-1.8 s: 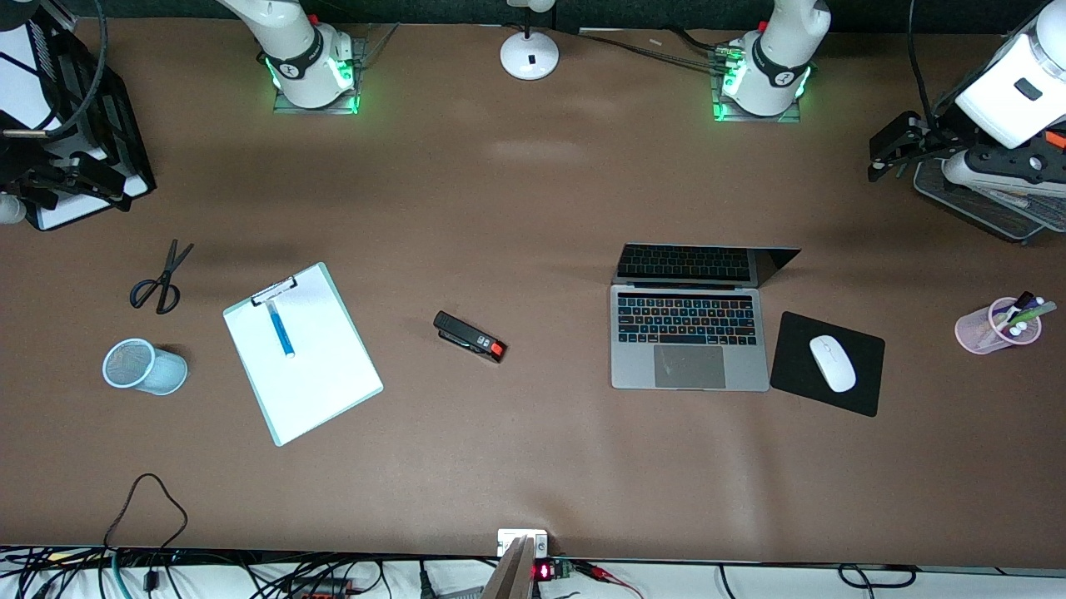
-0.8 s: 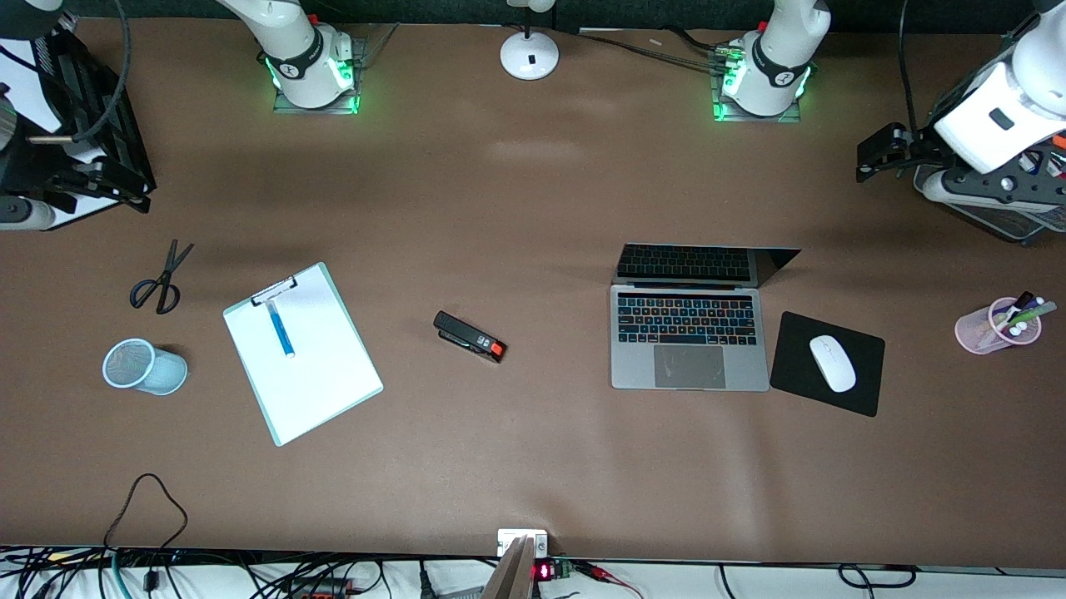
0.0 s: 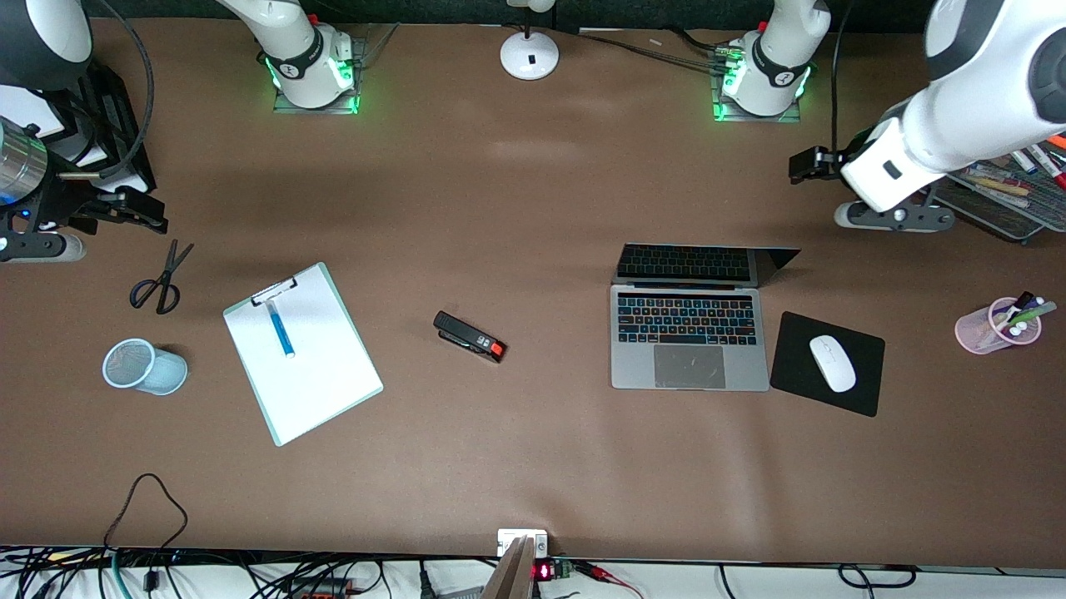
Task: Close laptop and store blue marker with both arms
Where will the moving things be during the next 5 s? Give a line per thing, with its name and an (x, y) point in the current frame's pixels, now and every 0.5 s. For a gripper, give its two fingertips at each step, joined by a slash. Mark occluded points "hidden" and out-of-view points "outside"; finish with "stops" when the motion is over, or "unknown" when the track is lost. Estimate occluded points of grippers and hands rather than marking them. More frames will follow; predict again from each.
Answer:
silver laptop: (690, 316) (690, 316) (690, 316) (690, 316) (690, 319) (690, 324) (690, 329) (690, 334) stops
robot's left gripper: (793, 178)/(852, 182) (752, 194)/(807, 195) (723, 207)/(775, 207) (712, 225)/(762, 225) (702, 248)/(750, 248) (697, 268)/(744, 269) (689, 296)/(734, 296) (679, 321)/(723, 322) (666, 340)/(706, 339) (662, 345)/(701, 344) (678, 357)/(720, 356)
robot's right gripper: (97, 229)/(161, 228) (118, 255)/(179, 254) (147, 278)/(206, 276) (179, 311)/(234, 309) (211, 335)/(261, 325) (245, 353)/(290, 339) (259, 358)/(295, 344) (265, 359)/(296, 346) stops

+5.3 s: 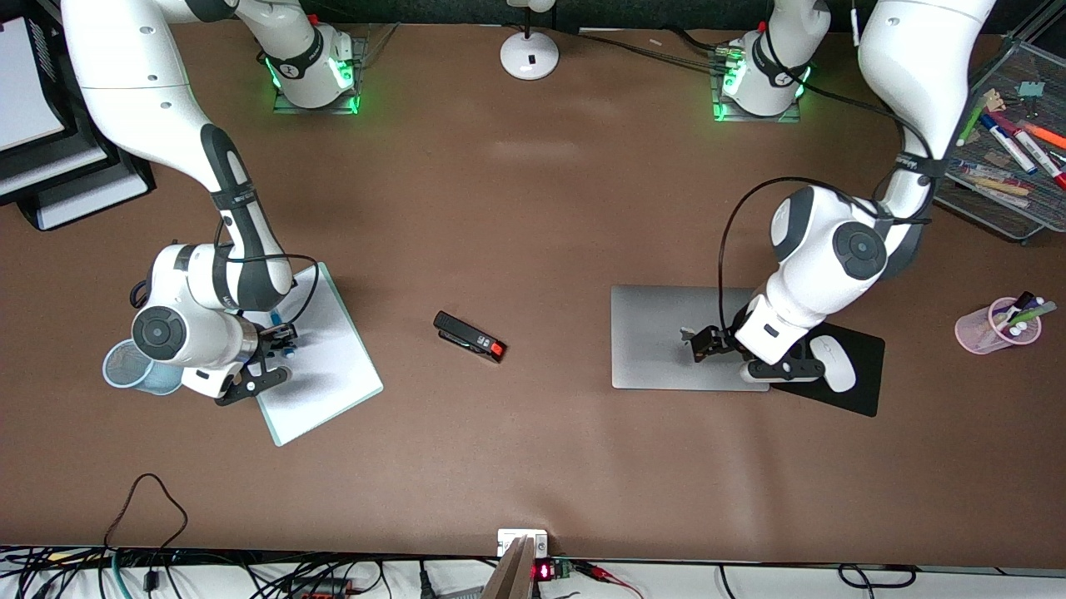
blue marker: (280, 328) (280, 328) (280, 329) (270, 341) (243, 357) (209, 359) (173, 364) (162, 344) (153, 321) (143, 306) (133, 308)
robot's left gripper: (696, 359)/(741, 358) (727, 357)/(776, 356) (768, 348)/(824, 346) (812, 327)/(873, 321) (846, 299)/(910, 290) (854, 263)/(923, 255) (867, 251)/(938, 242) (886, 251)/(957, 241) (870, 204)/(947, 196) (896, 183)/(969, 177) (879, 169)/(951, 165)
robot's right gripper: (270, 352)/(290, 344) (272, 351)/(290, 344) (280, 349)/(288, 346) (271, 361)/(280, 358) (239, 379)/(248, 375) (208, 381)/(218, 376) (182, 376)/(191, 367) (159, 364)/(164, 353) (164, 327)/(165, 317) (153, 297)/(152, 288) (141, 300)/(139, 291)

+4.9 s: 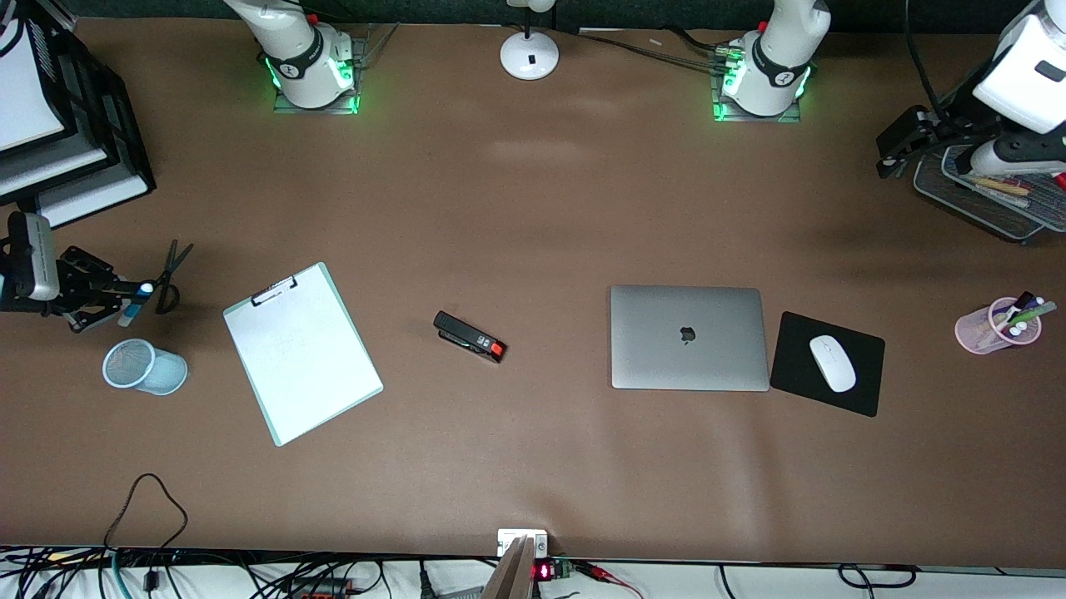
blue marker: (135, 304) (127, 317) (131, 332) (137, 341) (130, 347) (130, 352) (135, 355) (142, 363) stops
robot's left gripper: (881, 173)/(954, 169) (880, 170)/(951, 165) (897, 179)/(967, 172) (887, 182)/(958, 177) (881, 201)/(952, 199) (886, 198)/(959, 201) stops
robot's right gripper: (146, 299)/(144, 290) (138, 308)/(136, 299) (141, 324)/(139, 316) (150, 332)/(147, 325) (141, 337)/(139, 329) (137, 346)/(136, 338) (147, 344)/(145, 337) (143, 354)/(138, 325) (89, 360)/(95, 307) (75, 344)/(97, 285) (92, 328)/(134, 285)

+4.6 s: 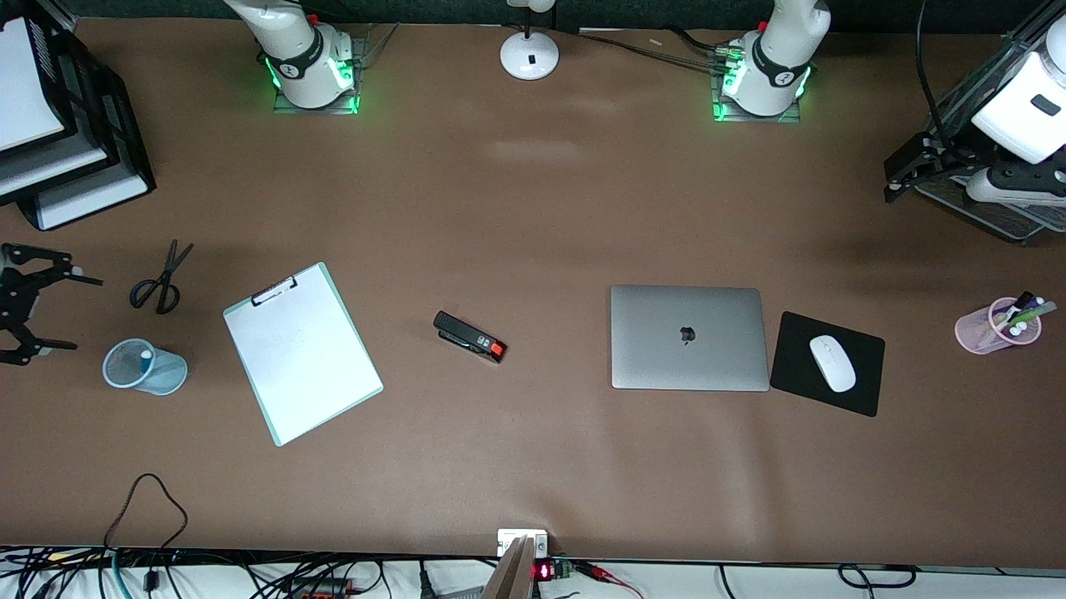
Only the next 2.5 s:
robot's right gripper: (78, 343)/(102, 285) (95, 325)/(140, 285) (129, 277)/(181, 268) (47, 210)/(115, 222) (27, 220)/(95, 228) (41, 195)/(107, 202)

